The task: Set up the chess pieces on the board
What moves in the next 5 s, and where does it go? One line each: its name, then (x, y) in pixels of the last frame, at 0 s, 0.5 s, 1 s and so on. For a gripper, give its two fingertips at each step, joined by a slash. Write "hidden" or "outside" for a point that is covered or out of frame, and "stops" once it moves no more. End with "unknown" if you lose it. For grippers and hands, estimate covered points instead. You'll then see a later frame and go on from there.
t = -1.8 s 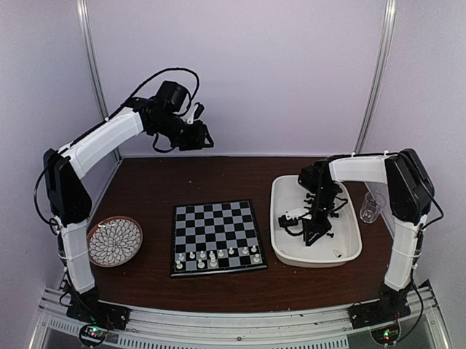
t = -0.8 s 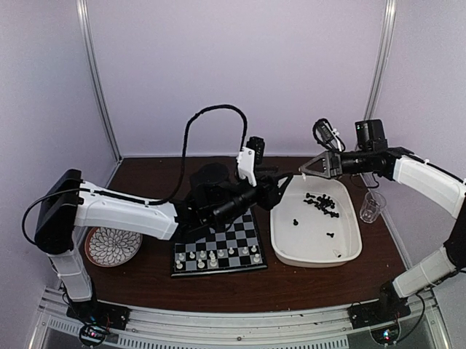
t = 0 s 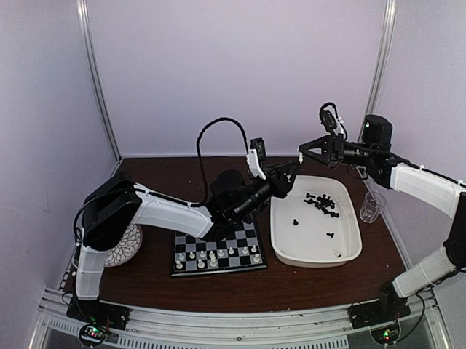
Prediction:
white chess bishop: (301, 157) (301, 157) (295, 161) (278, 165) (257, 186) (238, 241) (235, 258) stops
robot's left gripper: (292, 163)/(299, 164) (302, 159)/(306, 159) (305, 161)/(306, 161) (278, 173)/(280, 173) (249, 202)/(251, 202) (229, 248)/(231, 249) (226, 262)/(227, 263) stops
robot's right gripper: (300, 148)/(300, 151) (300, 149)/(300, 152) (302, 150)/(301, 152) (317, 151)/(318, 155) (323, 175)/(325, 173) (322, 183)/(324, 180) (321, 187)/(322, 183) (320, 188)/(322, 183) stops

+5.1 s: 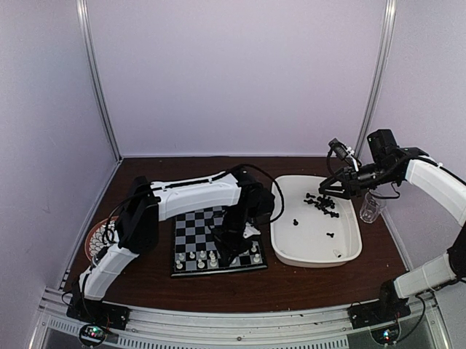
robot's left gripper: (225, 263)/(227, 265) (225, 263)/(228, 266) (229, 261)/(230, 263) (228, 261)/(231, 264) (227, 258)/(232, 263) (233, 224)/(238, 229) (209, 166)/(223, 171) (192, 140)/(206, 140) (189, 142)/(202, 140) (183, 140)/(196, 138) (185, 139)/(198, 137)
robot's right gripper: (319, 191)/(321, 186) (319, 191)/(321, 186) (319, 191)/(321, 187) (319, 192)/(321, 187) (320, 192)/(321, 188) (327, 204)/(328, 197) (341, 238)/(339, 230) (334, 244)/(331, 236) (341, 249)/(339, 242) (341, 258)/(341, 250) (342, 253)/(343, 249)

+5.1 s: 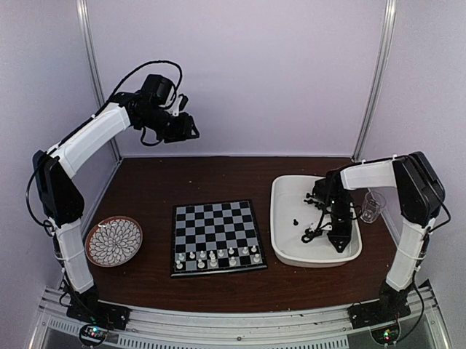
white chess knight: hidden hidden hidden (309, 209) hidden hidden hidden (283, 220) hidden hidden hidden
robot's left gripper: (187, 139)/(199, 136) (216, 156)/(225, 155) (266, 197)/(275, 196) (292, 201)/(298, 201) (298, 210)/(304, 207) (302, 212)/(307, 208) (306, 215)/(307, 215) (270, 220)/(271, 220) (200, 253)/(201, 254) (187, 260)/(189, 262) (190, 262)/(191, 264)
robot's right gripper: (341, 251)/(341, 248) (328, 231)/(328, 227) (318, 209)/(319, 205) (308, 218)/(308, 214) (306, 223)/(307, 218) (307, 221)/(308, 216) (308, 221)/(308, 215) (322, 231)/(324, 218) (321, 235)/(323, 222) stops

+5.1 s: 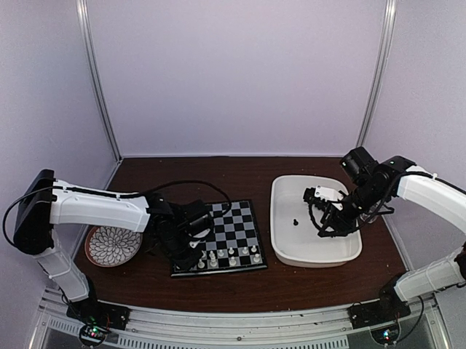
robot's left gripper: (189, 263)/(190, 264) (188, 263)/(192, 267) (190, 237)/(198, 243) (224, 171)/(235, 175) (217, 155)/(230, 155) (192, 144)/(205, 141) (191, 142)/(204, 139) (189, 137)/(202, 135) (187, 137)/(200, 135) (189, 139)/(202, 136) (188, 135)/(201, 132)
robot's right gripper: (320, 235)/(322, 222) (320, 235)/(322, 222) (321, 236)/(323, 224) (324, 258)/(323, 247) (315, 255)/(311, 244) (300, 266)/(294, 253) (286, 259)/(281, 246) (281, 259)/(279, 246) (289, 248)/(288, 236) (294, 242)/(294, 230) (302, 242)/(304, 232)

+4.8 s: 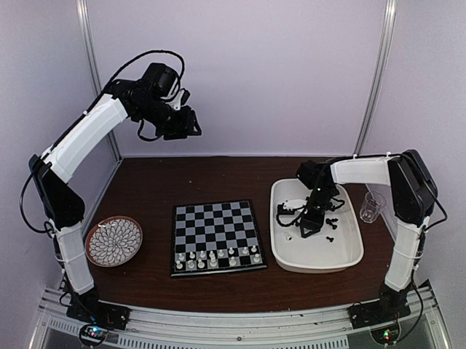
white chess knight: (288, 236) (285, 237) (284, 237) hidden hidden hidden (292, 196) (291, 197) (291, 198) (291, 198) (283, 204)
robot's left gripper: (188, 136)/(201, 134) (186, 134)/(200, 131) (182, 136)/(196, 133) (177, 142)/(190, 139) (178, 138)/(191, 135) (219, 155)/(230, 153) (276, 190)/(285, 185) (288, 193)/(294, 188) (292, 195)/(296, 192) (292, 196)/(293, 195) (285, 195)/(286, 195)
robot's right gripper: (303, 237)/(306, 227) (288, 243)/(293, 233) (280, 237)/(285, 230) (286, 239)/(290, 233) (289, 238)/(291, 235) (297, 216)/(298, 213) (299, 202)/(300, 198) (296, 204)/(297, 200) (296, 204)/(297, 200) (296, 204)/(296, 200) (307, 216)/(309, 205)

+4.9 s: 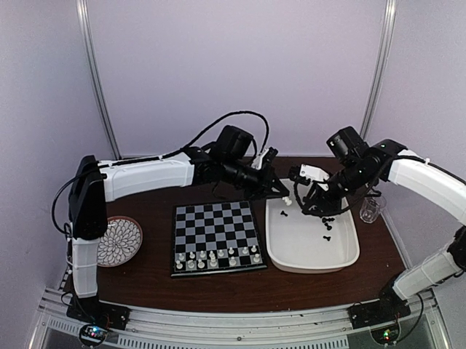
white chess knight: (287, 201) (257, 229) (249, 249) hidden hidden hidden hidden hidden (246, 259) stops
robot's left gripper: (287, 195)/(288, 195) (260, 218)/(261, 218) (253, 244)/(254, 245) (251, 250)/(251, 251) (250, 255)/(251, 256) (251, 257)/(251, 258) (249, 254)/(251, 256) (248, 250)/(252, 254) (220, 174)/(230, 178) (165, 142)/(179, 140) (165, 143)/(179, 140)
robot's right gripper: (304, 213)/(306, 202) (317, 236)/(320, 227) (318, 234)/(322, 225) (318, 234)/(322, 224) (317, 235)/(321, 226) (317, 236)/(321, 227) (317, 236)/(321, 227) (319, 238)/(323, 228) (331, 244)/(329, 233) (338, 255)/(334, 248) (325, 264)/(322, 262)

